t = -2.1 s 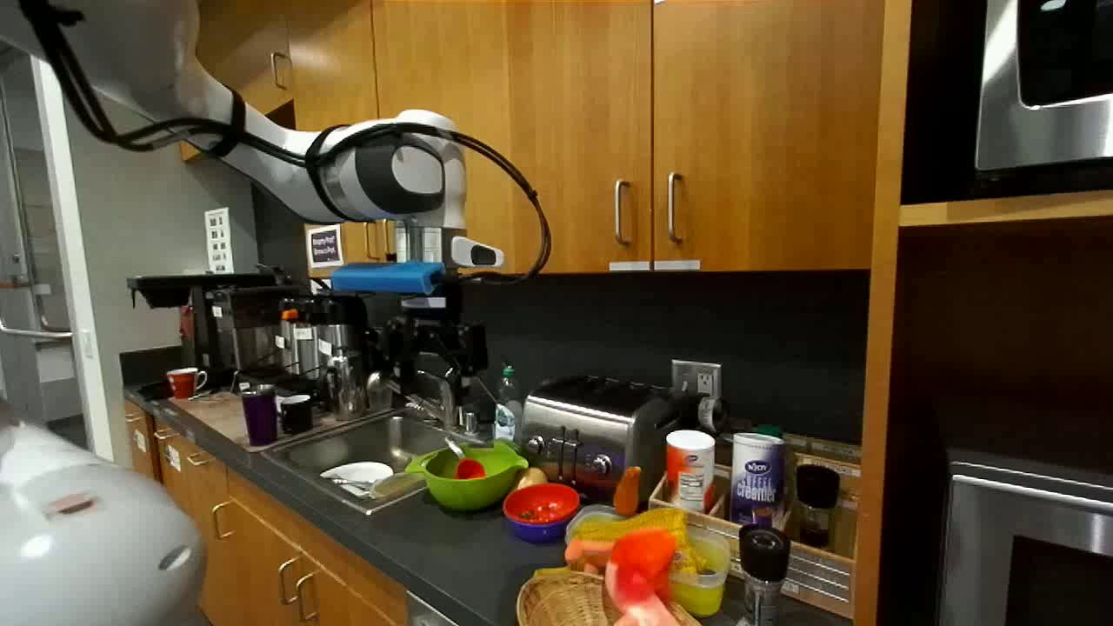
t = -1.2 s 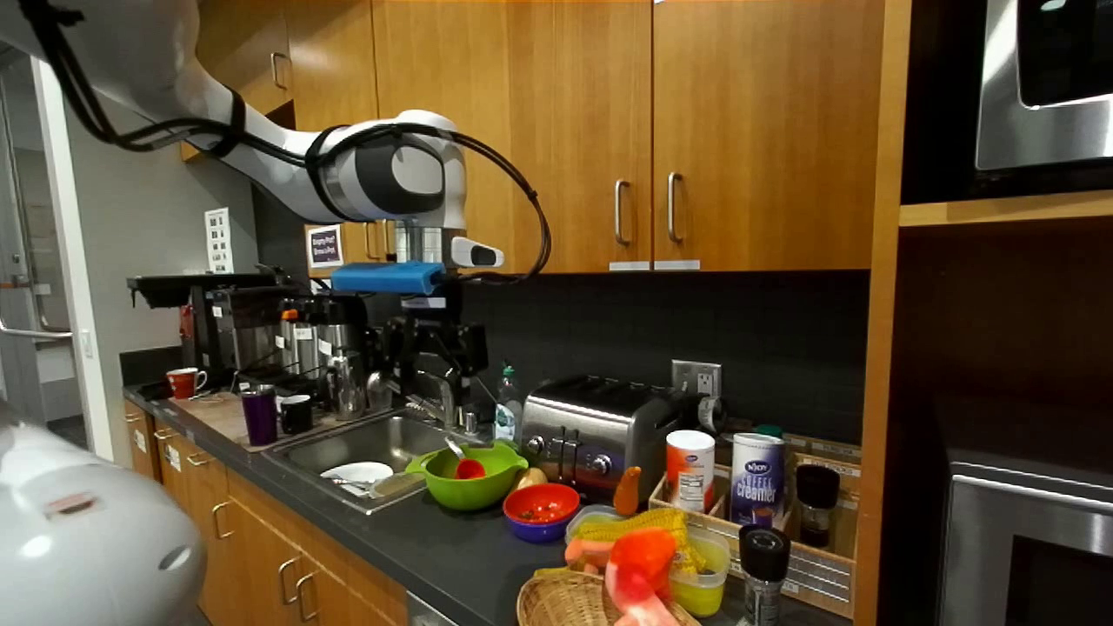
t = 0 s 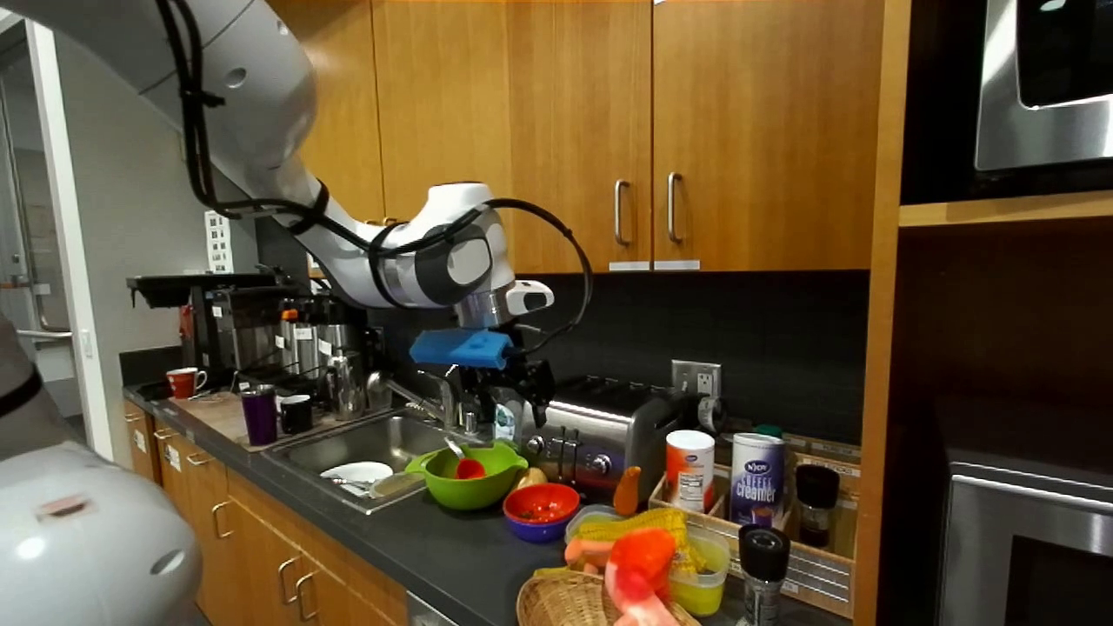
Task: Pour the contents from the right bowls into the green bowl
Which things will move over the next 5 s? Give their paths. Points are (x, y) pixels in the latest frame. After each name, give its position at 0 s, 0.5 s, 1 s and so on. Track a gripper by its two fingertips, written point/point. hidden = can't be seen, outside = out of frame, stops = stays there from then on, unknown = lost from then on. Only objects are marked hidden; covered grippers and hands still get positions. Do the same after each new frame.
gripper: (540, 424)/(493, 417) (554, 439)/(509, 431) (568, 446)/(523, 438) (575, 444)/(530, 437) (575, 446)/(530, 439) (586, 457)/(542, 449) (595, 460)/(553, 452) (601, 466)/(557, 459) stops

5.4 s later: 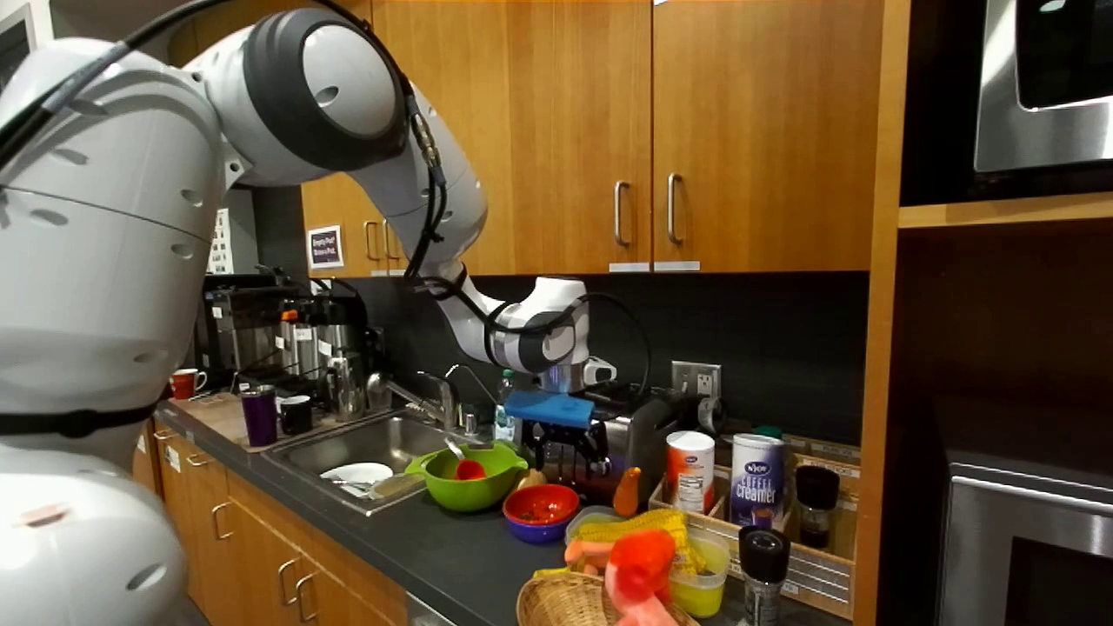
red bowl: (541, 506) (541, 506) (541, 506) (541, 506) (541, 506) (541, 506) (538, 507) (532, 506) (529, 498) (527, 488) (525, 478)
blue bowl: (541, 516) (541, 516) (541, 516) (541, 516) (541, 516) (541, 516) (539, 516) (533, 516) (531, 509) (529, 500) (527, 490)
gripper: (589, 477)/(543, 468) (577, 491)/(534, 479) (580, 505)/(536, 491) (586, 509)/(542, 495) (585, 512)/(541, 498) (584, 515)/(541, 501) (579, 516)/(554, 508) (569, 514)/(566, 513) (571, 514)/(568, 513) (567, 500)/(564, 499) (567, 485)/(564, 484)

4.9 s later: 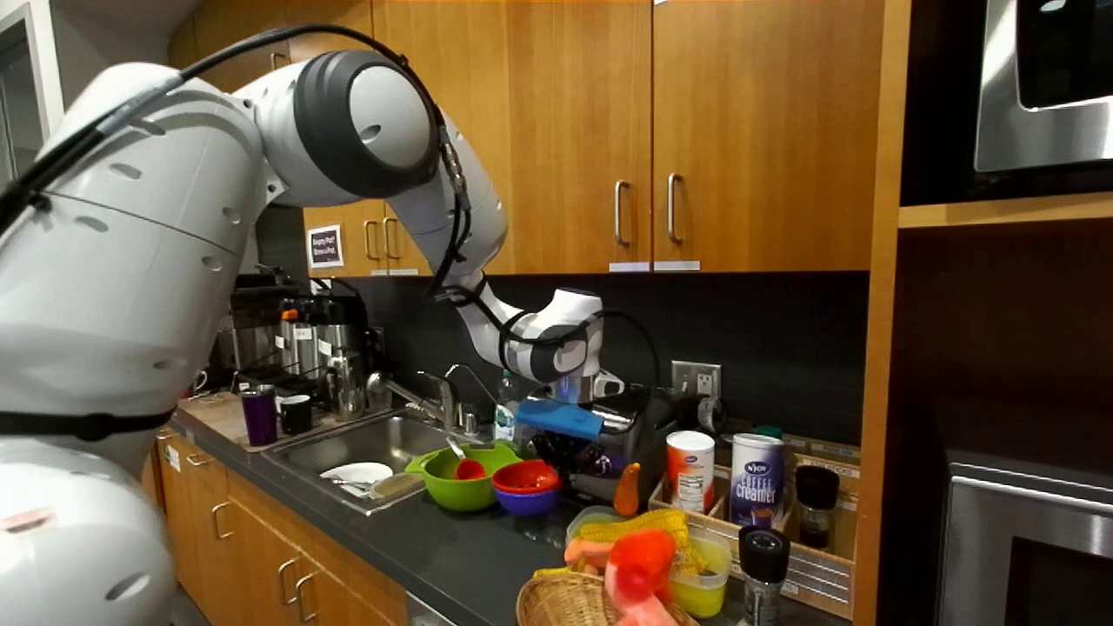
red bowl: (525, 480) (526, 465) (521, 446) (510, 434) (503, 427) (499, 421) (499, 417) (497, 413) (498, 410) stops
blue bowl: (527, 492) (529, 478) (525, 459) (513, 447) (506, 438) (503, 432) (502, 425) (501, 420) (503, 415) (505, 409) (508, 407)
gripper: (567, 487)/(563, 486) (571, 470)/(567, 470) (565, 443)/(561, 443) (552, 430)/(548, 430) (538, 418)/(534, 419) (536, 412)/(533, 412) (534, 404)/(530, 405) (532, 398)/(529, 399) (528, 390)/(526, 391) (525, 378)/(522, 380) (525, 376)/(523, 379)

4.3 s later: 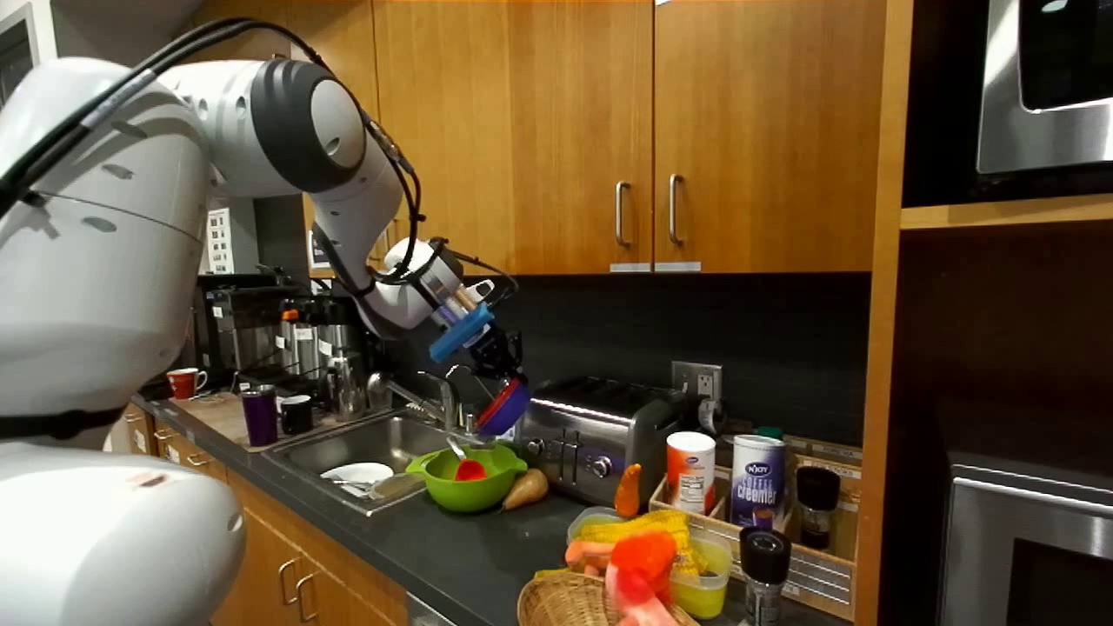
gripper: (526, 380)/(524, 382) (525, 376)/(523, 378) (522, 379)/(520, 382) (519, 375)/(518, 378) (515, 368)/(514, 371) (513, 367)/(512, 370) (506, 367)/(506, 370) (504, 365)/(504, 368) (505, 363)/(505, 366) (503, 364)/(503, 368) (496, 364)/(495, 367)

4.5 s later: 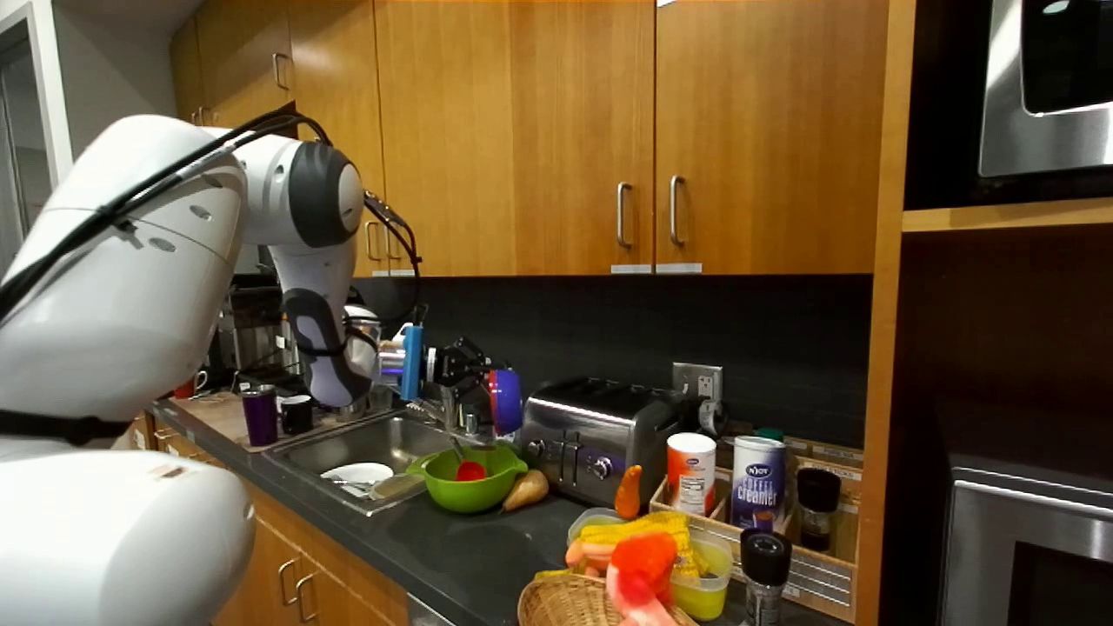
red bowl: (497, 400) (496, 399) (495, 399) (494, 398) (498, 398) (500, 399) (492, 406) (489, 409) (496, 409) (502, 413) (512, 419)
blue bowl: (506, 400) (505, 399) (504, 398) (503, 397) (505, 397) (507, 399) (500, 408) (497, 413) (501, 413) (507, 419) (518, 427)
gripper: (503, 364)/(503, 368) (495, 364)/(495, 367) (495, 359)/(495, 362) (498, 360)/(498, 363) (509, 357)/(509, 360) (509, 363)/(508, 366) (502, 375)/(501, 378) (507, 378)/(506, 381) (520, 380)/(518, 382) (529, 390)/(527, 391) (546, 400)/(543, 401)

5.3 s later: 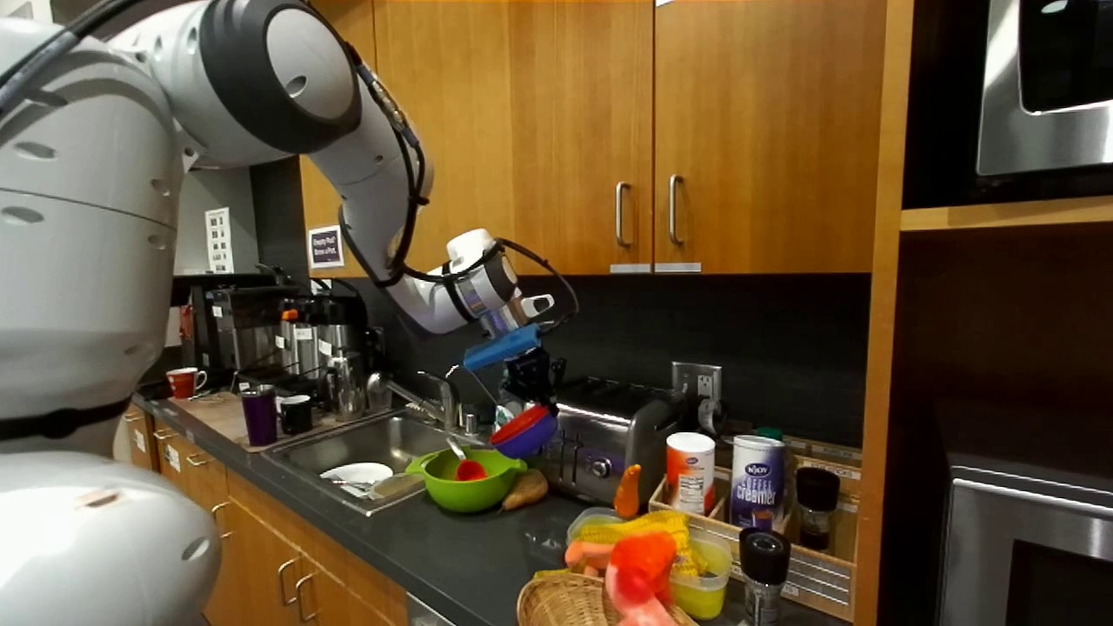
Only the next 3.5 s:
red bowl: (520, 424) (523, 443) (525, 463) (519, 479) (515, 499) (518, 517) stops
blue bowl: (525, 435) (527, 455) (529, 475) (523, 492) (518, 511) (518, 529) stops
gripper: (556, 411)/(553, 412) (567, 433)/(563, 433) (567, 461)/(564, 460) (559, 480)/(556, 480) (557, 505)/(554, 505) (558, 523)/(552, 522) (570, 521)/(543, 513) (574, 499)/(530, 490)

